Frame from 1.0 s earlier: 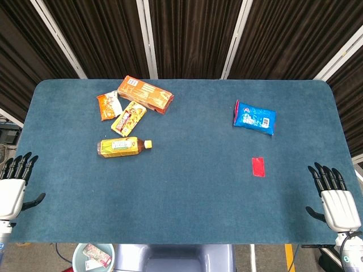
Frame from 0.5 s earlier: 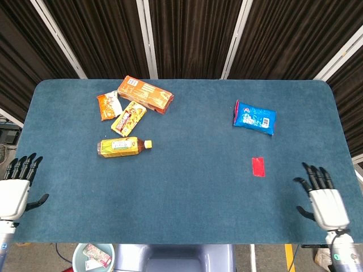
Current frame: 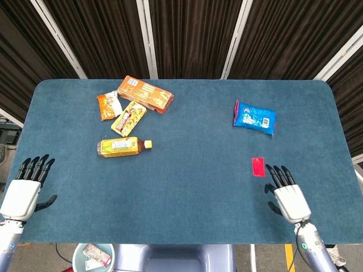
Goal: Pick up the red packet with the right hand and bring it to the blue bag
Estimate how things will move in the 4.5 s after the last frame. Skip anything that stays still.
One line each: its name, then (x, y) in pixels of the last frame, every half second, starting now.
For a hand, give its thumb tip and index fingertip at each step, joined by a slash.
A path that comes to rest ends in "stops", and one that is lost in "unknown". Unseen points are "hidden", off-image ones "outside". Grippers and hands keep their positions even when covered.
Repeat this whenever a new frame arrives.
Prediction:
red packet: (258, 167) (258, 167) (258, 167) (258, 167) (258, 167) (258, 167) (258, 165) (259, 162) (259, 156) (255, 146)
left robot hand: (56, 196)/(54, 159) (57, 194)/(55, 158) (57, 190)/(55, 156) (56, 188)/(54, 153) (57, 186)/(54, 152) (56, 186)/(54, 152) (57, 186)/(54, 152) stops
right robot hand: (269, 202)/(266, 192) (265, 190)/(262, 180) (262, 184)/(260, 173) (259, 177)/(258, 169) (259, 176)/(258, 169) (259, 175)/(259, 171) (260, 172)/(260, 169) (263, 165)/(262, 162) (262, 154)/(262, 151) (258, 145)/(257, 142)

